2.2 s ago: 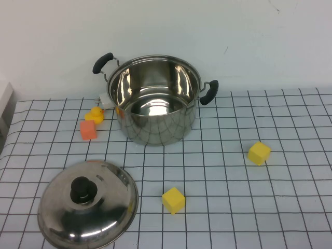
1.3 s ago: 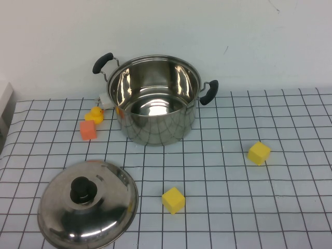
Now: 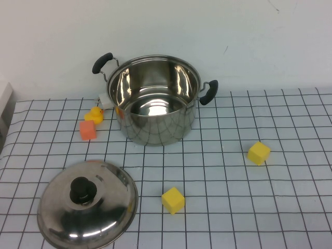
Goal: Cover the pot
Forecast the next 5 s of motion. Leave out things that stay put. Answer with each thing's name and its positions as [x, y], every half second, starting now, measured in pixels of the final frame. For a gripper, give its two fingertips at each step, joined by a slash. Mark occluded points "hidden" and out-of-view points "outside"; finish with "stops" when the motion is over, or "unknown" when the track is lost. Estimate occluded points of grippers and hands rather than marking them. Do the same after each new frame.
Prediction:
steel lid with black knob: [88, 204] [88, 204] [88, 204] [88, 204] [88, 205] [80, 192] [70, 136] [95, 73] [147, 59] [155, 71] [156, 79]
robot's left gripper: outside outside [21, 120]/[41, 117] [66, 158]/[88, 157] [79, 173]/[95, 173] [74, 165]/[88, 165] [48, 108]/[65, 108] [88, 22]/[103, 20] [152, 29]/[165, 29] [158, 39]/[170, 39] [161, 51]/[173, 51]

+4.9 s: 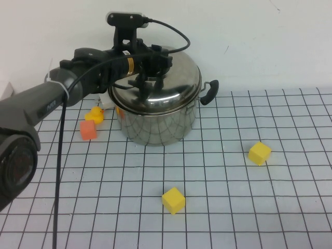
steel lid with black knob: [156, 79] [157, 80] [155, 84] [155, 84] [155, 83] [155, 82] [150, 86] [148, 84] [151, 81] [153, 82] [156, 82]
robot's left gripper: [160, 50]/[172, 51] [162, 51]/[174, 51] [159, 56]/[171, 56] [159, 56]/[171, 56] [159, 54]/[171, 54] [155, 58]/[167, 59] [152, 57]/[165, 57] [153, 52]/[165, 53] [154, 48]/[166, 49] [159, 53]/[171, 53] [161, 53]/[173, 53]

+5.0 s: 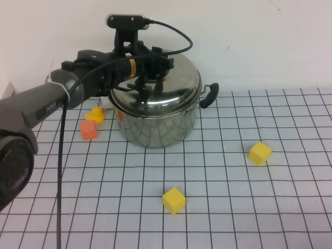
robot's left gripper: [161, 53]/[173, 53] [157, 62]/[169, 62] [159, 63]/[172, 63] outside outside [16, 156]/[16, 156] [21, 197]/[21, 197] [1, 199]/[1, 199] outside outside outside

